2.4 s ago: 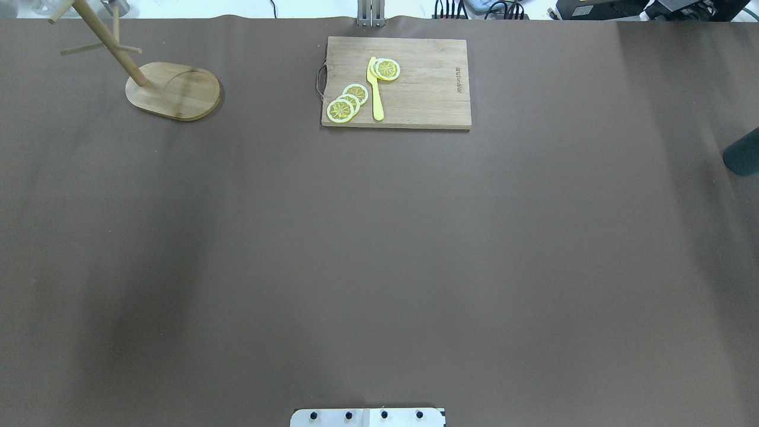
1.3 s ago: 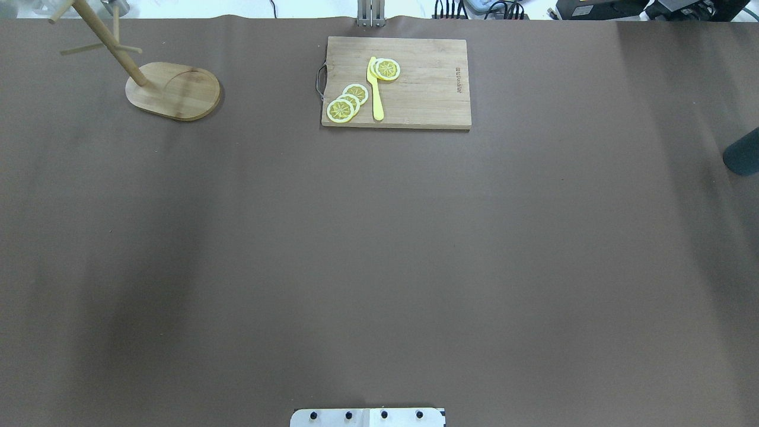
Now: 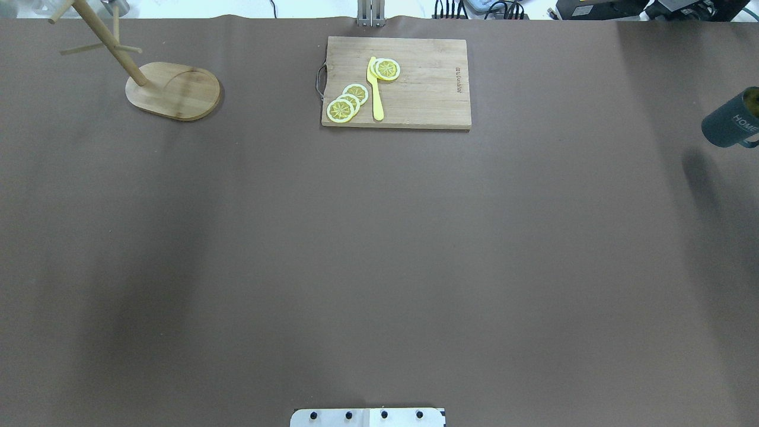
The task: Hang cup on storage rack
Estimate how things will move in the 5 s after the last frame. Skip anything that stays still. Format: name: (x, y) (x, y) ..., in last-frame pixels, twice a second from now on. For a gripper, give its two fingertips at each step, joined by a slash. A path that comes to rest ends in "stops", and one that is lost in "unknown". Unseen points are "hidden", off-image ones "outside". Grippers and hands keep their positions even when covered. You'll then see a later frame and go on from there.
dark teal mug: (735, 119) (690, 80) (603, 78) (522, 101) (454, 131) (401, 166) (371, 179) (357, 182) (360, 192) (363, 202) (364, 201)
robot's right gripper: outside (723, 65)/(724, 65) (634, 75)/(636, 75) (551, 106)/(553, 107) (464, 137)/(466, 138) (420, 181)/(421, 182) (385, 190)/(386, 192) (375, 196)/(376, 198) (377, 207)/(378, 209) (371, 207)/(380, 220) (367, 167)/(395, 208)

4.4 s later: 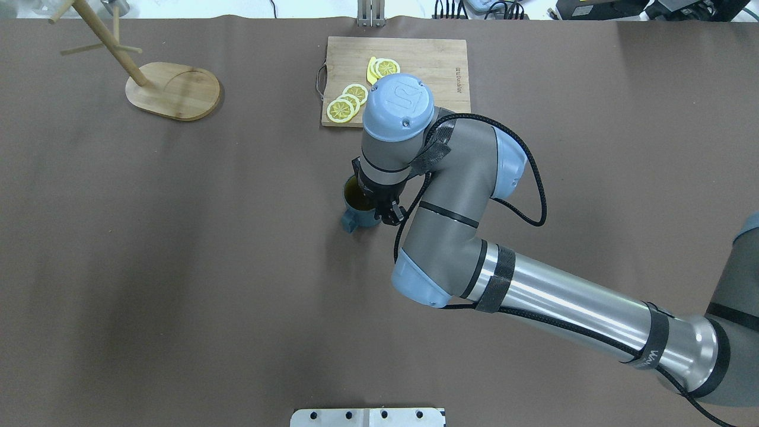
robot's left gripper: outside outside outside (114, 123)/(150, 134) (203, 143)/(234, 160) (271, 181)/(307, 201) (299, 219)/(336, 241) (318, 239)/(355, 262) (327, 226)/(363, 248) (323, 216)/(357, 236) (329, 221)/(352, 235)
robot's right gripper: (373, 209)/(379, 217) (364, 172)/(391, 211) (425, 140)/(457, 179) (488, 132)/(525, 165) (520, 134)/(560, 162) (557, 118)/(598, 143) (567, 114)/(609, 139) stops

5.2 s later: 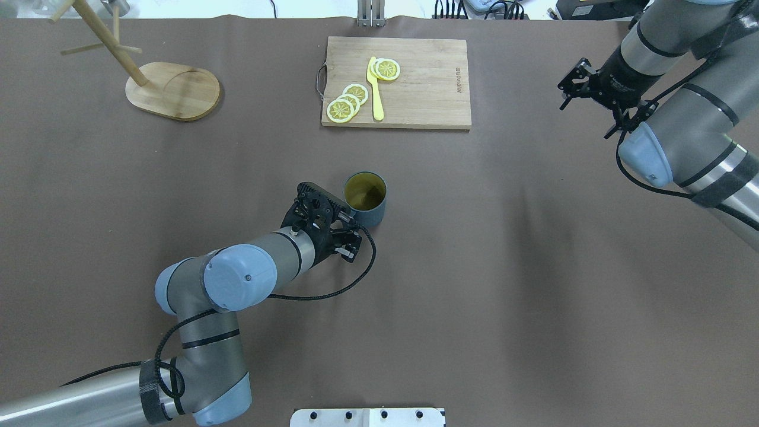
dark teal mug: (364, 200) (364, 200) (364, 191) (330, 138) (296, 86) (263, 35) (247, 8) hidden hidden hidden hidden
robot's left gripper: (332, 222)/(352, 235) (341, 223)/(355, 231) (345, 213)/(353, 218) (336, 161)/(344, 165) (287, 105)/(296, 105) (255, 63)/(263, 58) (235, 19)/(240, 10) outside outside outside outside
robot's right gripper: (564, 111)/(606, 136) (564, 111)/(606, 136) (565, 111)/(607, 136) (565, 111)/(606, 136) (558, 106)/(600, 131) (553, 101)/(595, 126) (546, 95)/(588, 120) (539, 91)/(581, 117) (531, 89)/(574, 115) stops

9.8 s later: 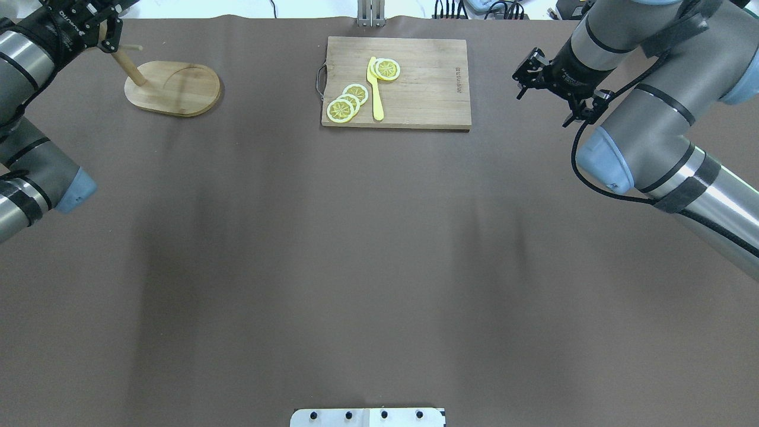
robot's left gripper: outside outside (130, 17)/outside (119, 19)/outside outside outside outside outside outside outside outside
robot's right gripper: (522, 99)/(564, 124) (522, 99)/(564, 124) (522, 100)/(565, 124) (522, 100)/(565, 124) (522, 102)/(564, 126) (526, 104)/(569, 127) (537, 105)/(580, 127) (560, 105)/(605, 123) (585, 101)/(633, 115) (641, 85)/(691, 91) (752, 97)/outside

